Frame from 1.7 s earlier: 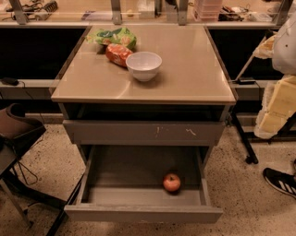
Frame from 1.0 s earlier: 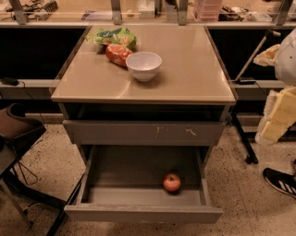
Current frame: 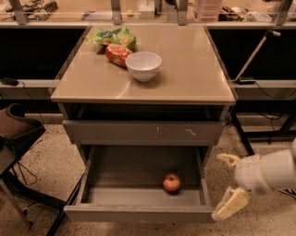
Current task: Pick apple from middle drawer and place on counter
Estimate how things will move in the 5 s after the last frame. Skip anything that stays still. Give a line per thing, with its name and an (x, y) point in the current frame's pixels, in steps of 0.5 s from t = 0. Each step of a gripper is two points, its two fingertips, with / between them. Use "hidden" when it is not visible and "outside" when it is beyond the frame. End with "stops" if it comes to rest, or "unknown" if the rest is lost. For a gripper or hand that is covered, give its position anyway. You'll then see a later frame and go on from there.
white robot gripper with yellow fingers: (216, 217)/(218, 157) (199, 220)/(211, 172) (193, 221)/(208, 177) (185, 198)/(203, 157) (183, 189)/(202, 150) (175, 189)/(193, 152) (170, 187)/(188, 153) (167, 186)/(187, 153) (167, 192)/(186, 159) (166, 196)/(184, 164) (158, 200)/(173, 167)

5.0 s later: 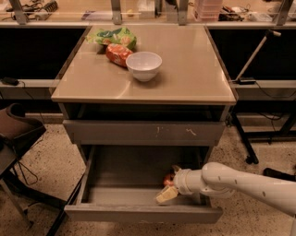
red apple: (172, 183) (172, 183) (172, 182) (171, 182) (171, 183) (188, 172) (209, 155) (208, 154) (212, 152) (229, 151) (247, 150)
white robot gripper with yellow fingers: (158, 200)/(173, 167) (159, 198)/(176, 167) (160, 195)/(175, 169) (161, 192)/(173, 171) (162, 189)/(171, 174) (179, 178)/(187, 163) (199, 161)/(207, 146) (198, 160)/(207, 145) (201, 158)/(210, 142) (219, 157)/(227, 142) (236, 156)/(244, 141)

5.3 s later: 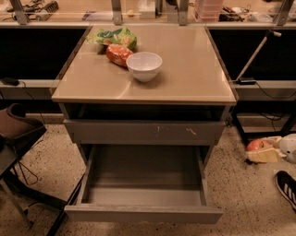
red apple: (259, 149) (260, 141) (258, 132) (255, 123) (247, 108) (237, 91) (222, 69) (209, 58) (203, 63) (198, 66) (198, 66)
white robot gripper with yellow fingers: (248, 156)/(256, 141) (247, 149)/(256, 130) (242, 144)/(252, 117) (235, 139)/(246, 103) (228, 125)/(239, 89) (222, 107)/(232, 74) (209, 82)/(220, 55) (198, 70)/(208, 46) (192, 73)/(201, 52) (188, 75)/(197, 56) (187, 75)/(197, 56)

